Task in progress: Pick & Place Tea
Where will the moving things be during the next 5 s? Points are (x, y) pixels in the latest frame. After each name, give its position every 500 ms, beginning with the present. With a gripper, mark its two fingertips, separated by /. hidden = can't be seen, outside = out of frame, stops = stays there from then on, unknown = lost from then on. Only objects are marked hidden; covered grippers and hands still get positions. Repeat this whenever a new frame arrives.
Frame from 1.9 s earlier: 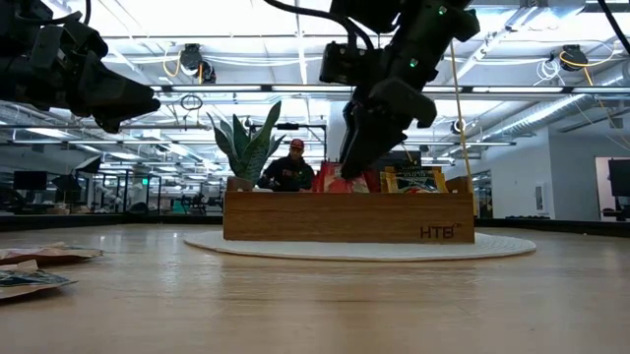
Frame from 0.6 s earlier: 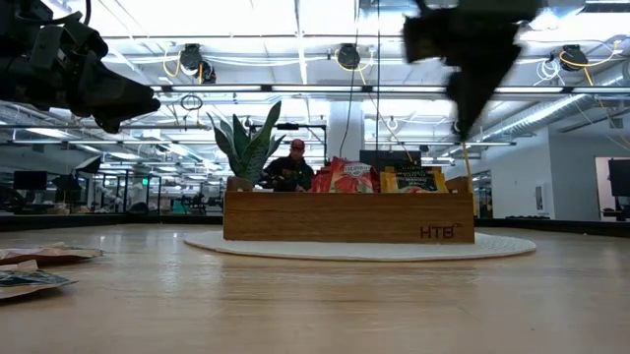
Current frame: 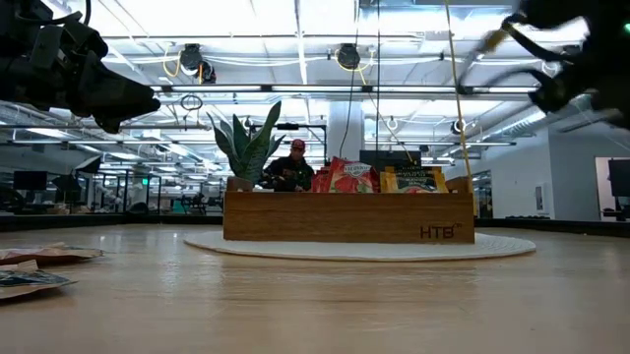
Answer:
red strawberry tea packet: hidden hidden hidden (591, 216) (432, 111) (374, 121) (349, 167) (354, 170) stops
robot's right gripper: outside outside outside outside (417, 65)/(417, 65) (352, 153)/(352, 153) (347, 162)/(352, 162) (324, 130)/(334, 131) (370, 127)/(371, 128) (375, 133)/(379, 137) (359, 131)/(361, 143)

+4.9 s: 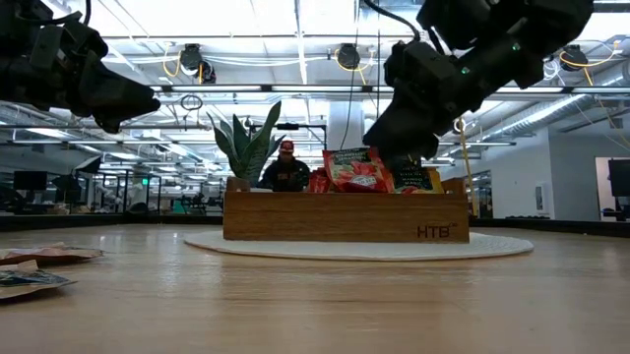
red strawberry tea packet: (357, 172) (360, 171) (357, 153) (347, 143) (342, 174) (341, 179) stops
robot's right gripper: (361, 137)/(364, 149) (362, 140)/(362, 143) (355, 101)/(355, 101) (350, 123)/(350, 123) (349, 150)/(349, 150) (343, 147)/(343, 147) (344, 148)/(350, 143) (341, 126)/(349, 121) outside outside outside

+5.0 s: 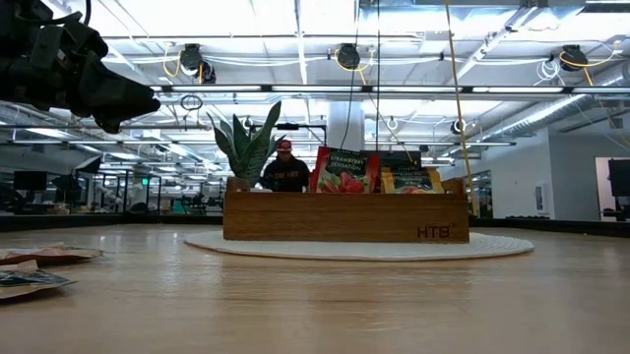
red tea packet: hidden hidden (622, 255) (623, 251) (625, 235) (583, 195) (398, 96) (340, 152) (342, 173) (346, 182) (349, 188)
robot's right gripper: outside outside outside outside outside outside (373, 105)/(372, 105) (326, 146)/(326, 146) (336, 178)/(337, 177) (335, 182)/(337, 172) (335, 180)/(338, 165)

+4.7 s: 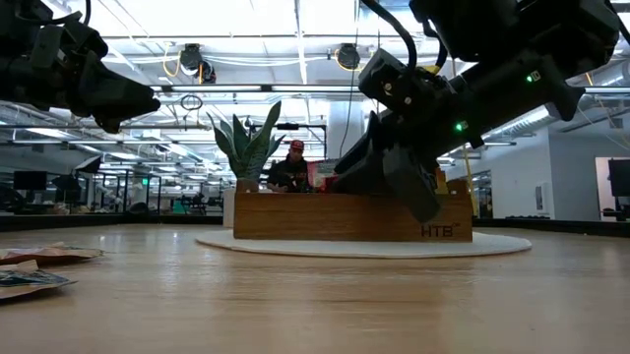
red strawberry tea packet: (341, 188) (344, 188) (345, 188) (345, 188) (346, 191) (347, 194) (349, 195) (354, 195) stops
red tea packet: (348, 188) (349, 188) (349, 188) (349, 188) (351, 193) (353, 198) hidden hidden (363, 195) stops
wooden tea box: (352, 214) (352, 214) (352, 214) (352, 214) (353, 214) (354, 214) (356, 214) (364, 214) stops
round white placemat: (363, 243) (363, 243) (363, 243) (363, 243) (363, 243) (364, 244) (366, 245) (373, 244) (378, 244) stops
robot's right gripper: (334, 182)/(337, 169) (332, 169)/(336, 155) (314, 114)/(315, 111) (342, 165)/(342, 165) (348, 191)/(348, 191) (353, 204)/(353, 204) (369, 231)/(369, 231) (358, 207)/(358, 207) (356, 189)/(356, 189) (355, 187)/(354, 186) (350, 156)/(350, 156)

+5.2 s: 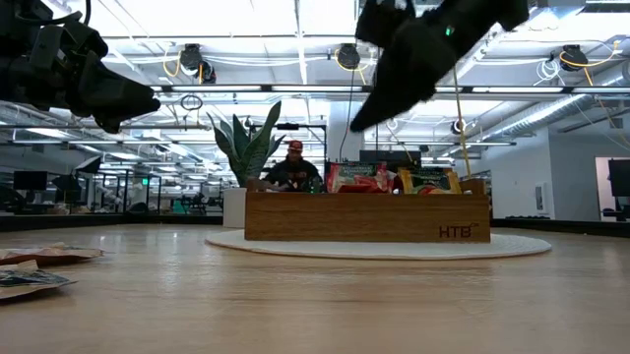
peach-coloured tea packet: hidden hidden hidden hidden hidden hidden hidden hidden hidden (20, 232) (45, 236)
robot's left gripper: (161, 105)/(155, 95) (161, 105)/(155, 95) (161, 105)/(155, 95) (161, 105)/(155, 95) (162, 100)/(155, 90) (158, 93)/(150, 75) outside outside outside (36, 225)/(36, 225) (69, 219)/(68, 222)
robot's right gripper: (351, 124)/(351, 124) (413, 42)/(413, 42) (469, 56)/(469, 56) (482, 68)/(481, 68) (482, 76)/(482, 76) stops

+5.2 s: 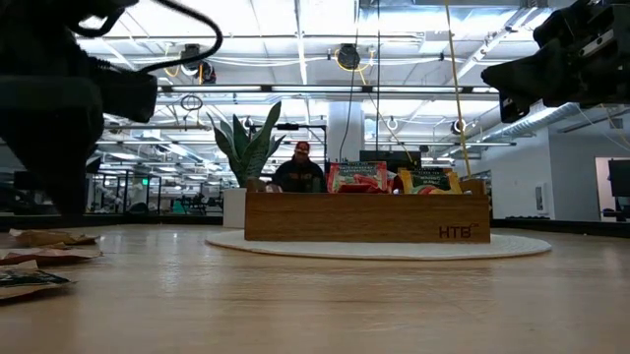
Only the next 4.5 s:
peach-coloured tea packet: (55, 238) (59, 238) (156, 174) (252, 110) (291, 167) (293, 193) (293, 198) stops
robot's left gripper: (73, 223)/(70, 227) (54, 251)/(51, 263) (67, 239)/(65, 240) (259, 101)/(259, 101) (298, 176)/(297, 177) (300, 186)/(299, 194) (300, 161)/(300, 168) (278, 180)/(279, 179) (280, 180)/(280, 179) (284, 184)/(285, 183)

